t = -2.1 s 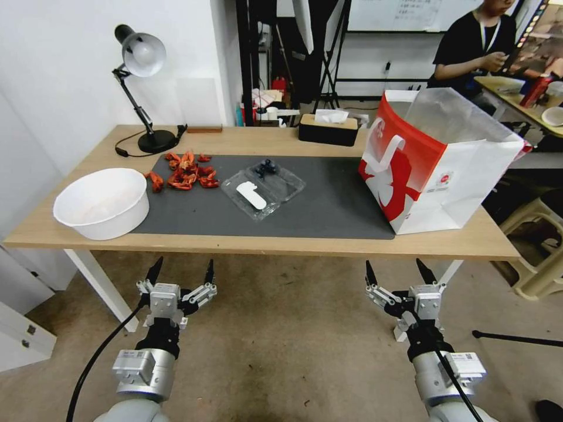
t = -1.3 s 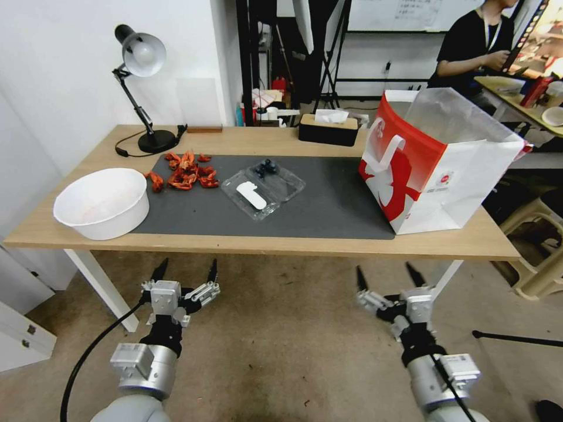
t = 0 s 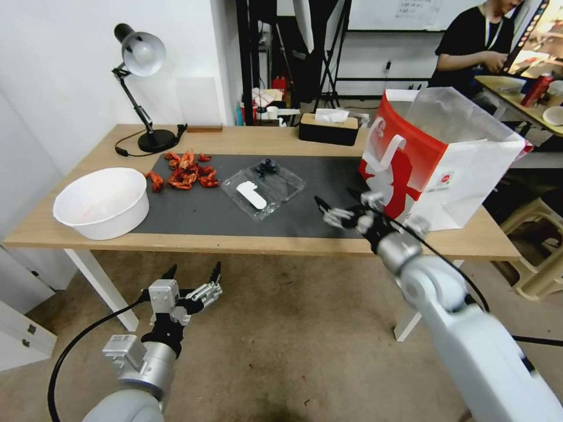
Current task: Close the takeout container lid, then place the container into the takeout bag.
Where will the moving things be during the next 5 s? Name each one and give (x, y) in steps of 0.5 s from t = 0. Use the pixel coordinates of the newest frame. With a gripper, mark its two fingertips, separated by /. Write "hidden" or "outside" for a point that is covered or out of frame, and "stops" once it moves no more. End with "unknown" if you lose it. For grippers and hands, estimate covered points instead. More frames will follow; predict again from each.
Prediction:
clear plastic takeout container: (263, 188) (263, 188) (263, 188) (263, 188) (263, 188) (263, 188) (265, 188) (268, 188) (270, 188) stops
robot's right gripper: (344, 186)/(313, 194) (319, 159)/(291, 167) (316, 157)/(290, 169) (315, 158)/(292, 175) (316, 164)/(294, 181) (319, 166)/(297, 183) (317, 169)/(296, 187) (317, 172)/(297, 192) (314, 177)/(295, 198) (312, 182)/(293, 204) (310, 179)/(291, 201)

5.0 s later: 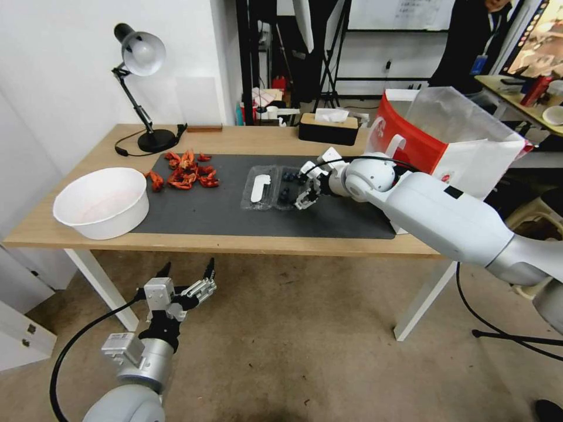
robot's left gripper: (172, 264)/(213, 260) (174, 261)/(215, 257) (179, 261)/(221, 257) (183, 265)/(224, 262) (199, 251)/(231, 239) (243, 217)/(257, 192) (267, 205)/(285, 179) (273, 211)/(293, 186) (266, 213)/(285, 188) (261, 211)/(279, 186) (264, 194)/(278, 168)
robot's right gripper: (310, 179)/(291, 201) (339, 147)/(306, 153) (370, 201)/(333, 206) (384, 250)/(344, 253) (368, 256)/(330, 259) (360, 264)/(322, 267) (357, 267)/(319, 269) (357, 269)/(319, 271) (358, 269)/(319, 270) (357, 271)/(319, 273) (354, 275)/(316, 277)

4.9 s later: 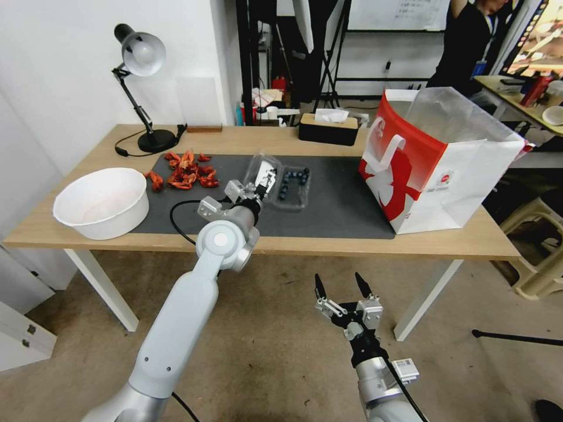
clear plastic takeout container: (277, 183) (286, 183) (290, 183) (292, 184) (293, 185) (293, 185) (293, 185) (293, 185) (298, 174) (312, 146) (326, 118)
robot's left gripper: (264, 197)/(277, 170) (272, 179)/(286, 157) (298, 195)/(316, 174) (297, 196)/(306, 187) (299, 193)/(299, 193) (297, 196)/(297, 195) (294, 195)/(294, 195) (294, 195)/(294, 195) (290, 195)/(290, 195) (232, 208)/(237, 207) (184, 235)/(211, 237)
robot's right gripper: (355, 274)/(317, 276) (354, 278)/(316, 280) (358, 266)/(320, 268) (366, 204)/(353, 186) (341, 185)/(327, 163) (325, 189)/(303, 172) (313, 195)/(290, 179) (305, 195)/(287, 183) (301, 194)/(297, 191) (299, 185)/(299, 185) (321, 152)/(320, 152)

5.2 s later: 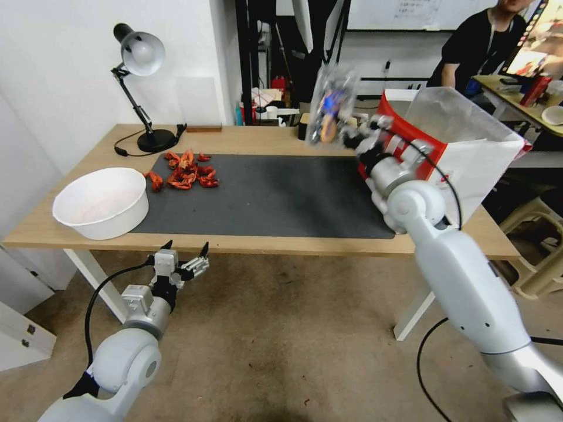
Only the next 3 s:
clear plastic takeout container: (332, 107) (414, 87) (480, 70) hidden hidden hidden hidden
robot's left gripper: (174, 241)/(208, 242) (177, 250)/(213, 250) (180, 251)/(217, 251) (181, 252)/(217, 252) (186, 244)/(222, 245) (188, 250)/(223, 253) (186, 253)/(222, 255)
robot's right gripper: (331, 126)/(331, 126) (477, 51)/(476, 51) (503, 83)/(485, 80) (485, 91)/(442, 88) (434, 192)/(389, 196) (424, 264)/(381, 263) (420, 265)/(378, 264)

